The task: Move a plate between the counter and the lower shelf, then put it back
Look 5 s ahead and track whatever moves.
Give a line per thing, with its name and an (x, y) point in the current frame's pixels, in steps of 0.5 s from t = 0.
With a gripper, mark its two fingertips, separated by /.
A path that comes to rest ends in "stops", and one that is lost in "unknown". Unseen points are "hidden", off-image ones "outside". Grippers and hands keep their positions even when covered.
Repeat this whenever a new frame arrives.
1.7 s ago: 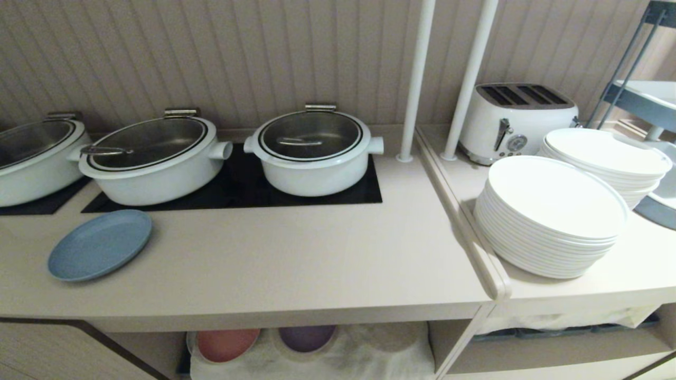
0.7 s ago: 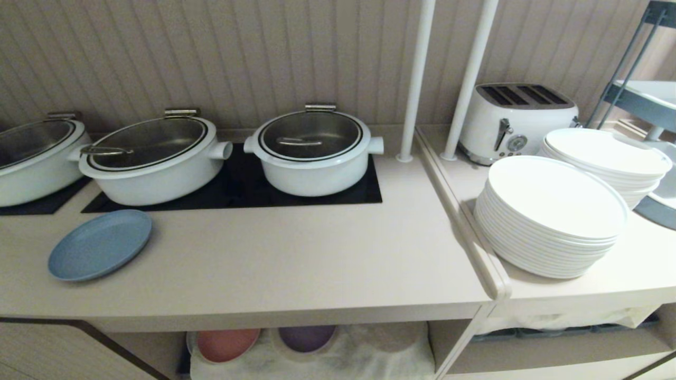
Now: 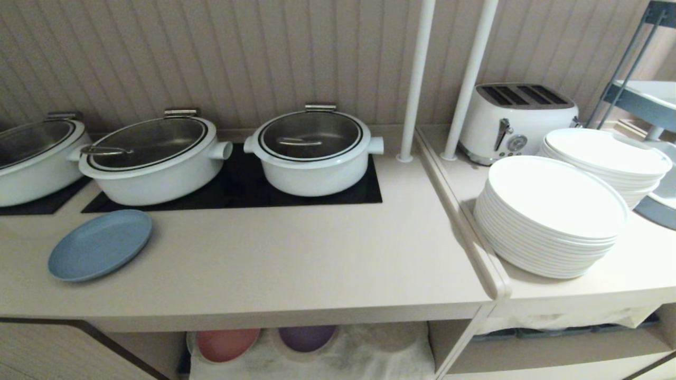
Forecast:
blue plate: (100, 245) (100, 245) (115, 245) (130, 246) (149, 246) (193, 247) (237, 248) (250, 247) stops

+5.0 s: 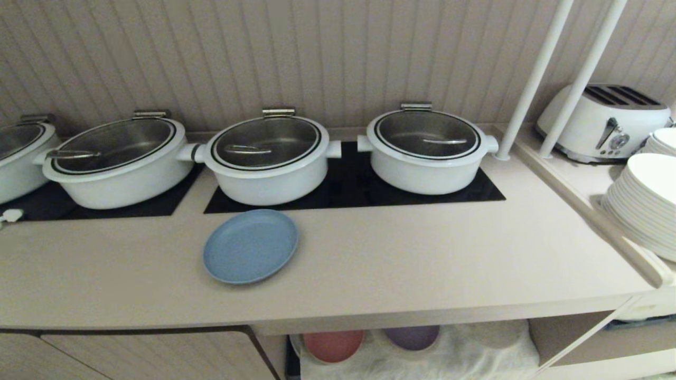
robot's left gripper: outside outside (35, 300)/(37, 300) (90, 269)/(92, 269) (138, 278)/(140, 278) (187, 271)/(189, 271) (200, 269)/(202, 268) (209, 262)/(210, 262) (207, 255)/(208, 255) (208, 250)/(209, 250) (195, 253)/(217, 249)

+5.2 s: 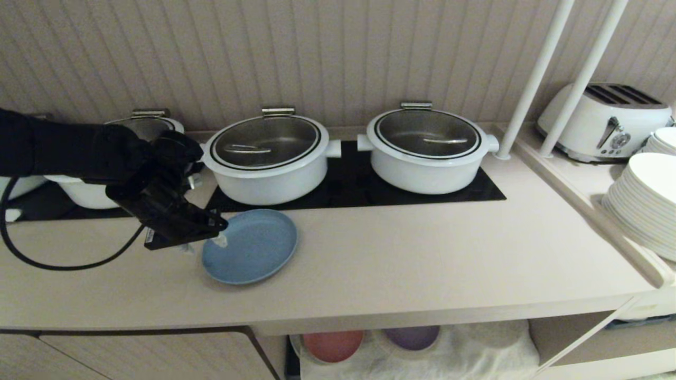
blue plate: (250, 247) (250, 247) (250, 247) (250, 247) (250, 247) (250, 247) (252, 246) (255, 244) (258, 243) (257, 249) (252, 262)
robot's left gripper: (191, 252)/(223, 245) (184, 252)/(228, 242) (188, 251)/(235, 240) (188, 254)/(236, 243) (189, 259)/(237, 247) (191, 260)/(239, 249) (200, 255)/(234, 247) (216, 249)/(220, 248) (215, 250)/(219, 249) (210, 258)/(213, 257) (202, 268)/(206, 268)

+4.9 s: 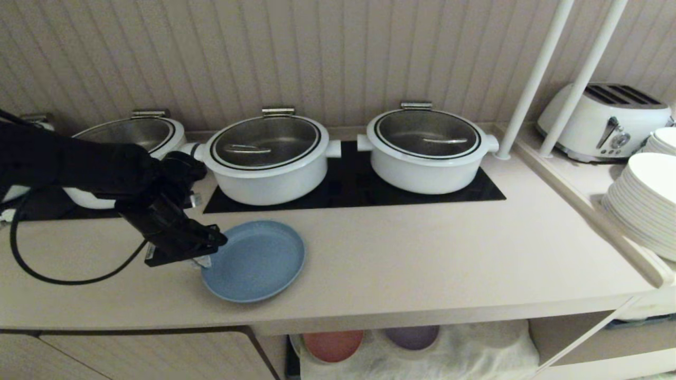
blue plate: (252, 261) (253, 269) (253, 271) (253, 270) (245, 282) (227, 314) (209, 352) (201, 375) (198, 379) stops
robot's left gripper: (203, 267)/(207, 266) (199, 277)/(202, 276) (199, 281)/(201, 280) (201, 280)/(204, 279) (190, 289)/(193, 287) (161, 328)/(164, 326) outside/(130, 379) outside outside outside outside

